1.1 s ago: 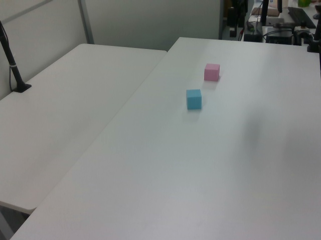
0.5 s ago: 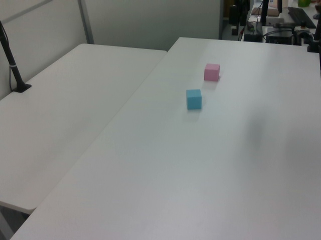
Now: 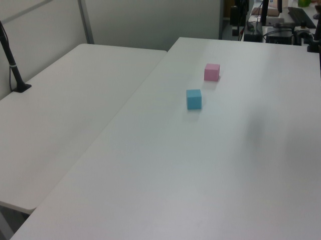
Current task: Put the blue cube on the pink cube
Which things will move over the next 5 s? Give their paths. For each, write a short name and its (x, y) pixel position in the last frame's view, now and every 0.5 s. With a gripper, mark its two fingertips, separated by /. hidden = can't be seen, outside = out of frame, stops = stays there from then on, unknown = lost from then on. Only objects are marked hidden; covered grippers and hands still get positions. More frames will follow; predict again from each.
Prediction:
blue cube: (194, 100) (194, 100) (194, 100) (193, 100) (193, 100) (193, 100) (192, 96) (205, 64) (213, 58) (211, 61) (211, 61)
gripper: (242, 27)/(236, 36) (218, 45)/(215, 55) (199, 80)/(197, 91) (194, 91)/(193, 102) (194, 90)/(192, 101) (194, 88)/(192, 100) (193, 94)/(190, 102) (207, 62)/(203, 68) (215, 58)/(210, 63) (214, 57)/(207, 66) (214, 40)/(206, 48)

